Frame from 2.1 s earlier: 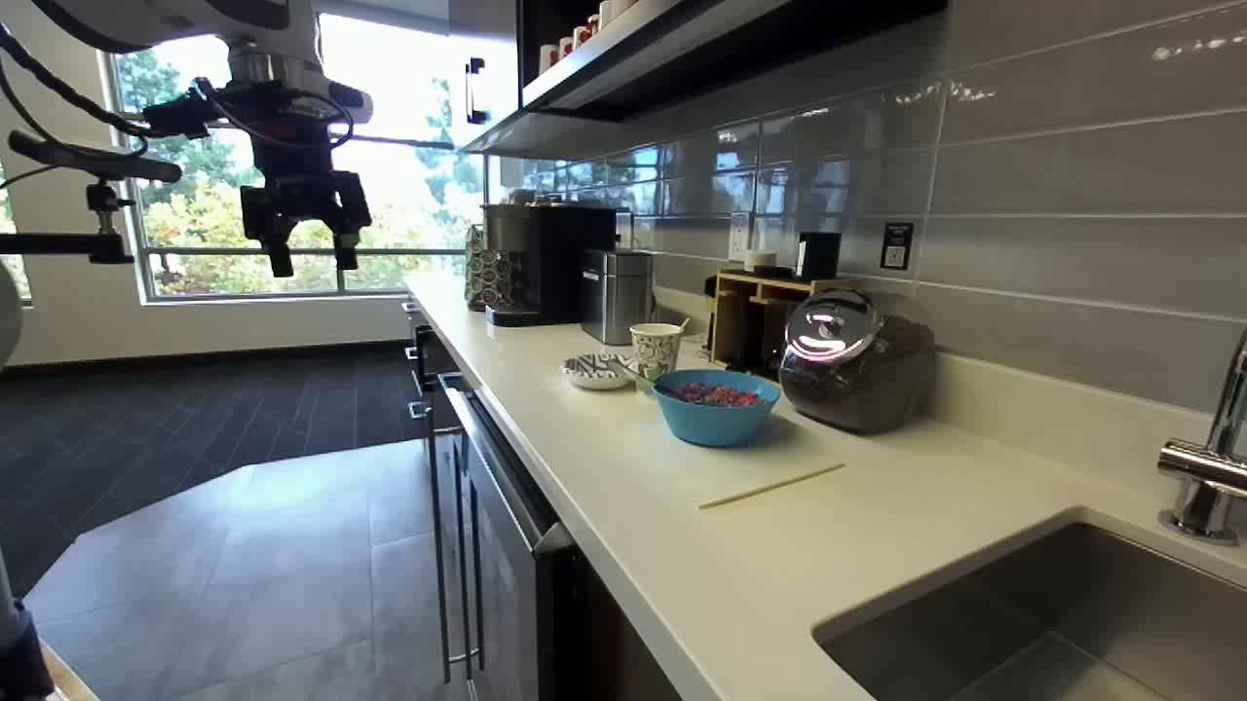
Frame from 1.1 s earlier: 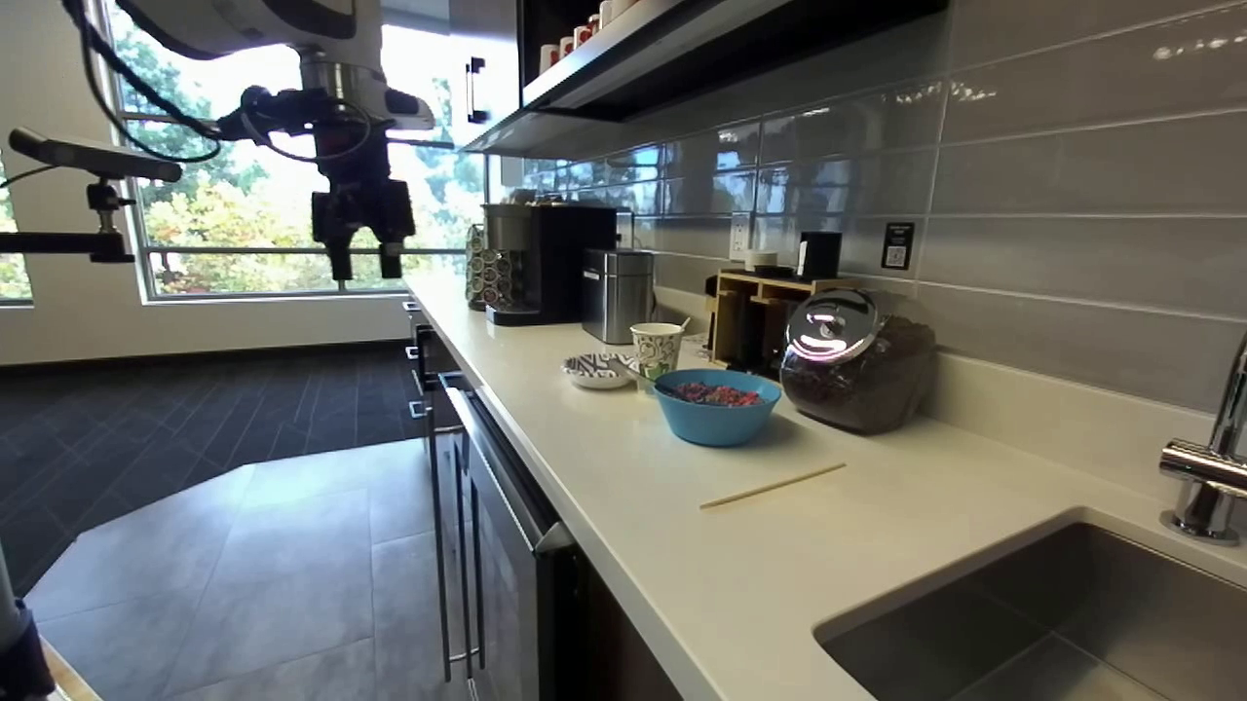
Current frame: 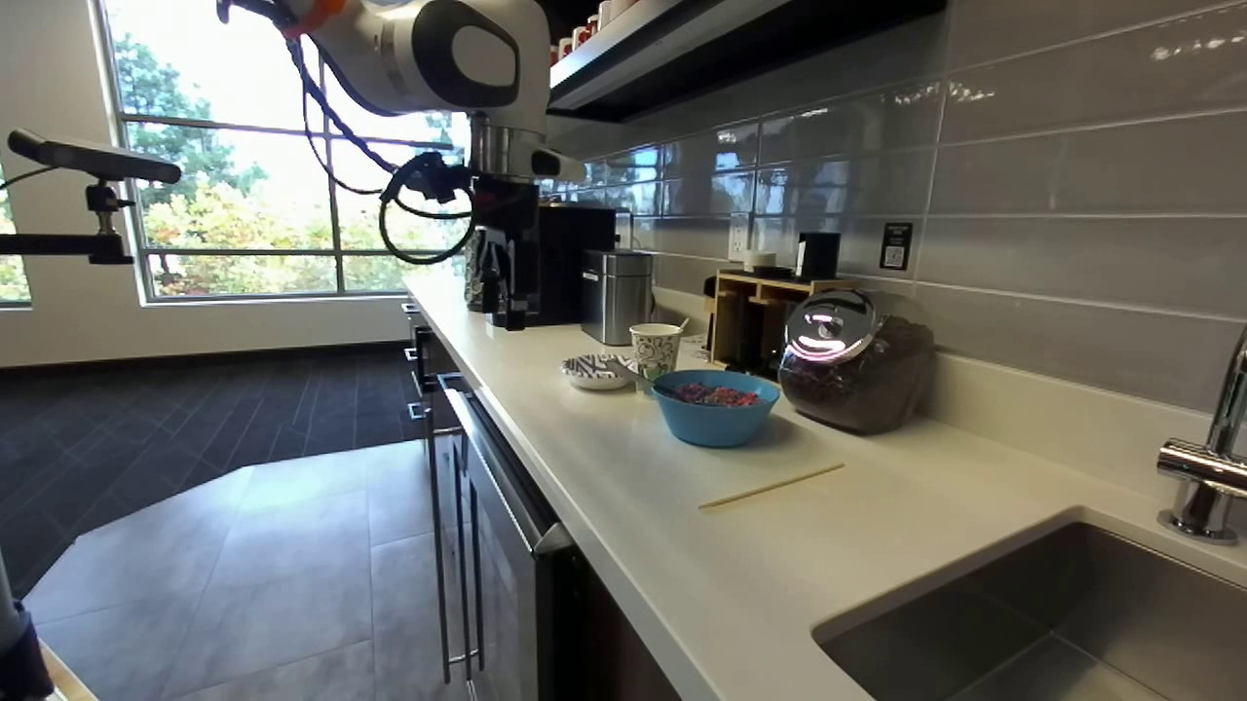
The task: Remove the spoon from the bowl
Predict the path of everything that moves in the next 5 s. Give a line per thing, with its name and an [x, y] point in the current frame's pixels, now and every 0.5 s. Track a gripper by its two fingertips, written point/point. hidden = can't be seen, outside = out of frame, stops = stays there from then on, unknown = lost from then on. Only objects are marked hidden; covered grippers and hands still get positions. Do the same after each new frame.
metal spoon: [670, 388] [670, 388] [670, 388] [670, 388] [670, 388] [670, 388] [670, 388] [670, 386] [678, 376] [689, 365] [683, 355]
gripper: [517, 330]/[493, 314] [558, 335]/[550, 312] [613, 361]/[620, 333] [635, 392]/[649, 365] [648, 396]/[657, 378] [650, 391]/[654, 384] [654, 382]/[654, 381] [654, 381]/[654, 380] [655, 369]/[656, 368] [666, 360]/[666, 359] [660, 356]/[660, 355]

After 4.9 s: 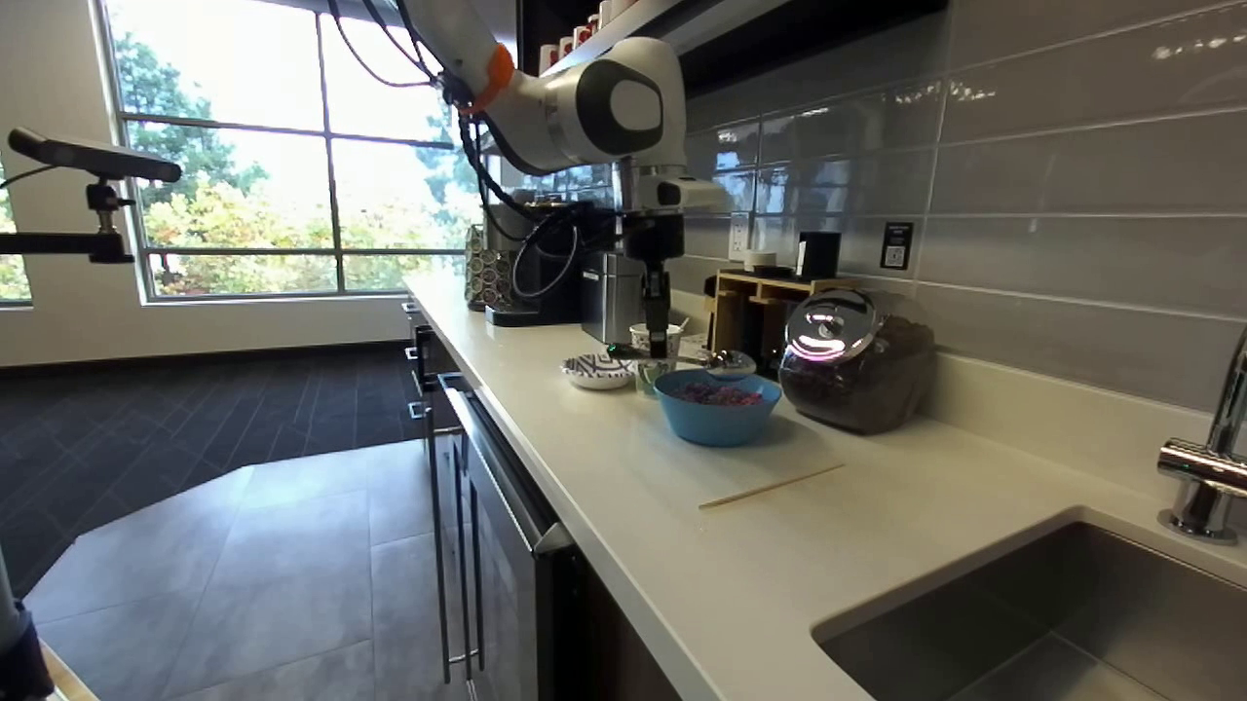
metal spoon: [686, 358] [664, 335] [675, 336] [689, 340] [703, 345] [716, 353] [729, 367] [738, 398] [743, 425] [743, 442] [739, 451]
gripper: [662, 358]/[661, 357] [644, 334]/[644, 333] [620, 306]/[620, 305] [643, 328]/[643, 326] [671, 345]/[670, 343] [673, 352]/[673, 350] [699, 357]/[699, 355] [711, 388]/[711, 386] [723, 418]/[723, 416] [722, 435]/[722, 432] [720, 443]/[720, 437]

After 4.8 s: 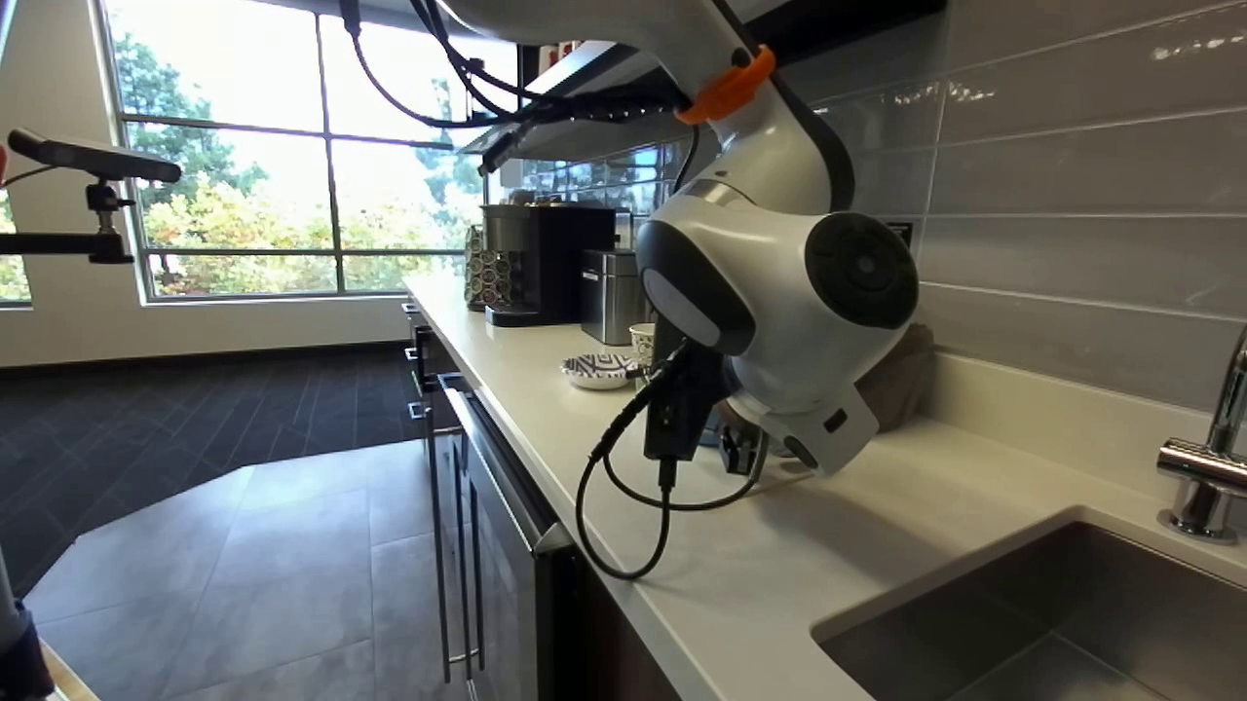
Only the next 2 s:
gripper: [720, 437]/[721, 434] [720, 455]/[720, 435] [721, 455]/[720, 425] [778, 369]/[746, 311] [758, 284]/[704, 247]

